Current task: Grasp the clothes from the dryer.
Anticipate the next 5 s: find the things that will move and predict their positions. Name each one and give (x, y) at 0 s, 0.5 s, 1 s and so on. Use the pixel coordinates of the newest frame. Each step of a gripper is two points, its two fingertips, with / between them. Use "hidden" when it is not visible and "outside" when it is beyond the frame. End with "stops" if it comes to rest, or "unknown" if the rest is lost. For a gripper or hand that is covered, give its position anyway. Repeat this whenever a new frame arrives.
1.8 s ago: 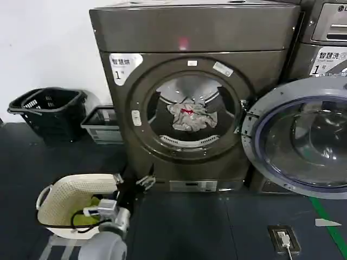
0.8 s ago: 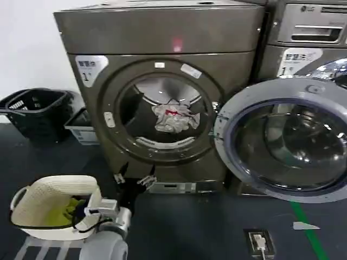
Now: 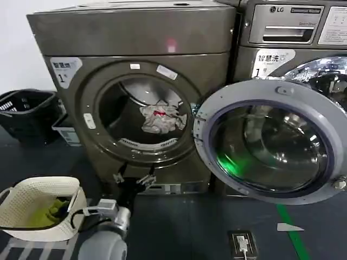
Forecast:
grey garment with red patch: (162, 119) (163, 122) (164, 125) (164, 130) (164, 136) (164, 144) (165, 155) (163, 163) (162, 169) (160, 175) (160, 175)
black two-finger gripper: (126, 161)/(153, 164) (125, 160)/(152, 162) (123, 159)/(150, 161) (122, 158)/(149, 160) (120, 158)/(148, 160) (117, 158)/(146, 160) (119, 157)/(147, 159) (119, 160)/(146, 163) (118, 164)/(143, 167) (120, 164)/(144, 167) (128, 154)/(151, 156)

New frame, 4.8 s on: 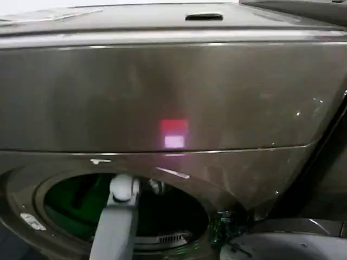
black two-finger gripper: (127, 154)/(150, 157) (129, 153)/(151, 155) (135, 158)/(156, 160) (138, 163)/(158, 165) (143, 167)/(157, 168) (147, 167)/(154, 168) (148, 162)/(152, 162) (143, 148)/(147, 148) (142, 146)/(146, 147) (141, 151)/(145, 152) (140, 156)/(144, 157)

